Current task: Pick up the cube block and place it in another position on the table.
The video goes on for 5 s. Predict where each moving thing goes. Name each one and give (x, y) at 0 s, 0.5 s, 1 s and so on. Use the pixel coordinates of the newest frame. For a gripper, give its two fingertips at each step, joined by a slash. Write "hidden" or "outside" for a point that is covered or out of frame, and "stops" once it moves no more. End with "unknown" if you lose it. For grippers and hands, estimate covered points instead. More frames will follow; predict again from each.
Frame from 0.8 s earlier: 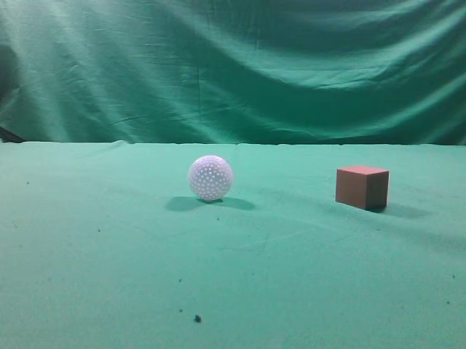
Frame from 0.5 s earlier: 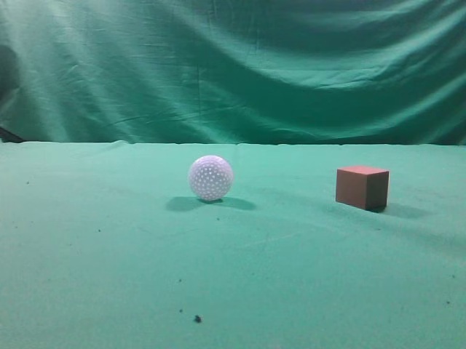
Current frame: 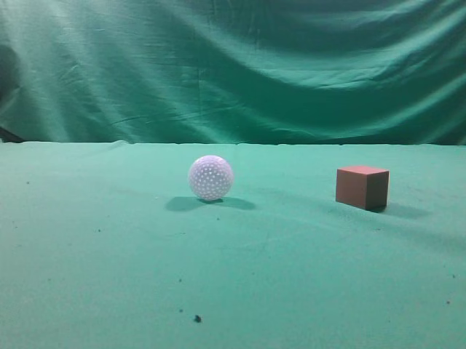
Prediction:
red-brown cube block: (362, 187) (362, 187) (362, 187) (362, 187) (362, 187) (362, 187) (361, 187) (359, 183) (361, 165) (363, 148) (359, 161)
black robot gripper: outside outside outside outside outside outside (349, 183)/(391, 167) (353, 193)/(383, 184) (354, 174)/(383, 167) (355, 156)/(383, 150) (351, 159)/(388, 151)

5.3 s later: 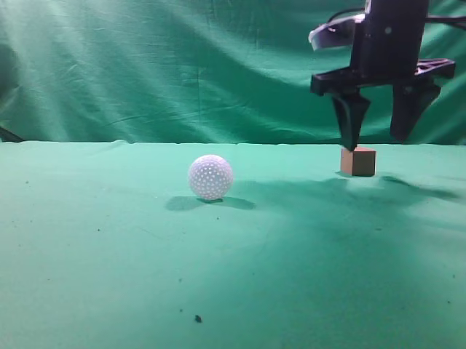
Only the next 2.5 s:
black robot gripper: (350, 148)/(399, 139) (363, 0)/(408, 17) outside outside outside outside

